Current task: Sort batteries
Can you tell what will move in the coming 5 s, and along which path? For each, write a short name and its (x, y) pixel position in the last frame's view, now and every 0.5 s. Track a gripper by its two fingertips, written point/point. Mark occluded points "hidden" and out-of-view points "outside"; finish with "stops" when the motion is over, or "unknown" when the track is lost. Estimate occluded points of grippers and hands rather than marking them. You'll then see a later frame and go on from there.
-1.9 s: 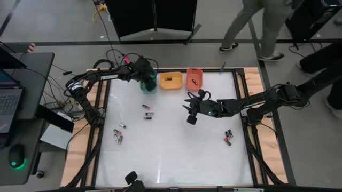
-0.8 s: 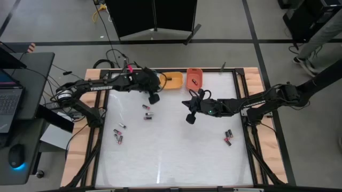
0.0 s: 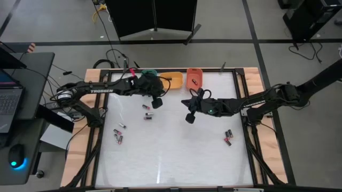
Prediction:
robot's left gripper: (164, 92)/(165, 92) (164, 92)/(164, 93) (164, 92)/(164, 92) (164, 92)/(164, 92) (167, 97)/(167, 97) (169, 98)/(169, 98) (169, 98)/(169, 98) (169, 98)/(169, 98) (158, 111)/(158, 112) (150, 112)/(150, 113) (147, 116)/(147, 116)
robot's right gripper: (181, 102)/(182, 101) (181, 102)/(182, 101) (181, 102)/(182, 101) (181, 102)/(182, 101) (181, 102)/(182, 101) (181, 102)/(182, 101) (181, 102)/(182, 101) (181, 102)/(182, 101) (181, 102)/(182, 101) (179, 100)/(180, 99) (180, 110)/(180, 110)

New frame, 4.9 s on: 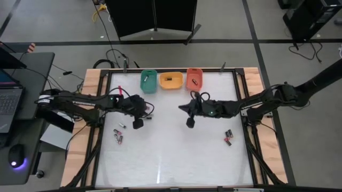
silver and black battery: hidden (212, 106) (214, 106) (217, 105) (220, 105) (222, 104) (225, 103) (229, 102) (233, 101) (235, 101) (236, 101)
robot's left gripper: (147, 115)/(147, 115) (146, 119)/(146, 121) (147, 122)/(147, 125) (145, 122)/(145, 125) (145, 119)/(145, 125) (145, 119)/(145, 125) (145, 118)/(146, 124) (143, 120)/(143, 126) (130, 123)/(130, 128) (126, 125)/(125, 131) (126, 126)/(126, 131)
robot's right gripper: (179, 107)/(179, 107) (180, 118)/(180, 118) (182, 116)/(182, 116) stops

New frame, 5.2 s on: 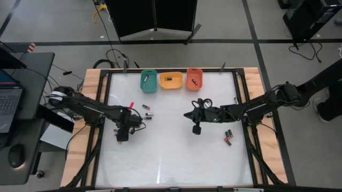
robot's left gripper: (125, 126)/(125, 130) (126, 123)/(125, 128) (124, 122)/(123, 127) (125, 123)/(124, 126) (136, 119)/(135, 121) (152, 87)/(152, 88) (151, 80)/(152, 81) (150, 79)/(151, 82) (158, 73)/(159, 74) (160, 81)/(160, 81) (149, 109)/(149, 109)
robot's right gripper: (184, 116)/(184, 115) (184, 116)/(184, 115) (184, 116)/(184, 115) (184, 116)/(184, 115) (184, 116)/(184, 115) (185, 115)/(185, 115) (185, 115)/(185, 115) (185, 115)/(185, 114) (185, 113)/(185, 113) (179, 118)/(179, 118) (177, 121)/(177, 120)

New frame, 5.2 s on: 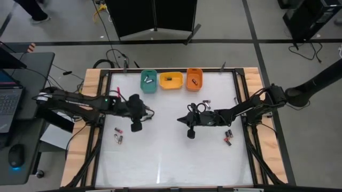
black and copper battery: (148, 118) (148, 118) (148, 118) (148, 118) (148, 118) (153, 120) (158, 122) (163, 124) (170, 127) hidden hidden
robot's left gripper: (147, 114)/(147, 114) (149, 119)/(149, 120) (144, 118)/(145, 122) (144, 117)/(145, 123) (146, 116)/(147, 121) (148, 120)/(148, 123) (152, 124)/(152, 127) (154, 123)/(155, 126) (157, 124)/(157, 124) stops
robot's right gripper: (177, 120)/(177, 120) (178, 120)/(179, 120) (179, 120)/(179, 120) (182, 117)/(182, 117) (182, 118)/(182, 117) (182, 118)/(182, 117) (182, 118)/(182, 117) (181, 121)/(182, 120) (176, 127)/(176, 125) (177, 133)/(175, 127) (179, 132)/(178, 129)

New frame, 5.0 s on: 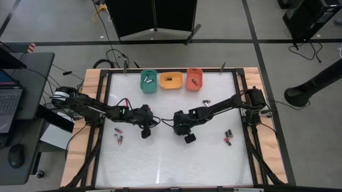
robot's left gripper: (158, 123)/(158, 123) (158, 121)/(158, 122) (160, 121)/(160, 121) (159, 121)/(159, 121) (159, 120)/(159, 120) (150, 118)/(150, 119) (139, 124)/(139, 124) (140, 127)/(140, 127) (141, 126)/(141, 126) (142, 126)/(142, 126) (144, 126)/(144, 126)
robot's right gripper: (179, 132)/(178, 129) (178, 117)/(177, 116) (171, 88)/(171, 87) (173, 85)/(173, 84) (175, 86)/(175, 82) (181, 99)/(181, 99) (192, 115)/(192, 115) (209, 131)/(209, 131) (225, 143)/(226, 141) (229, 147)/(232, 142) (229, 146)/(230, 144)

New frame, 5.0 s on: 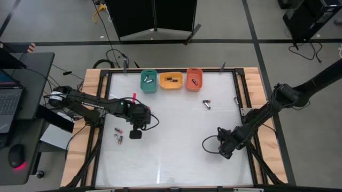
robot's left gripper: (144, 126)/(144, 126) (146, 127)/(146, 128) (146, 128)/(146, 128) (146, 128)/(146, 128) (147, 128)/(147, 128) (146, 128)/(146, 128) (140, 126)/(140, 127) (128, 131)/(128, 132) (124, 137)/(123, 139) (124, 140)/(127, 145) (121, 138)/(125, 141)
robot's right gripper: (229, 146)/(230, 144) (212, 141)/(212, 139) (193, 94)/(194, 92) (193, 84)/(194, 83) (194, 87)/(197, 83) (196, 88)/(196, 88) (196, 103)/(196, 103) (195, 110)/(195, 109) stops

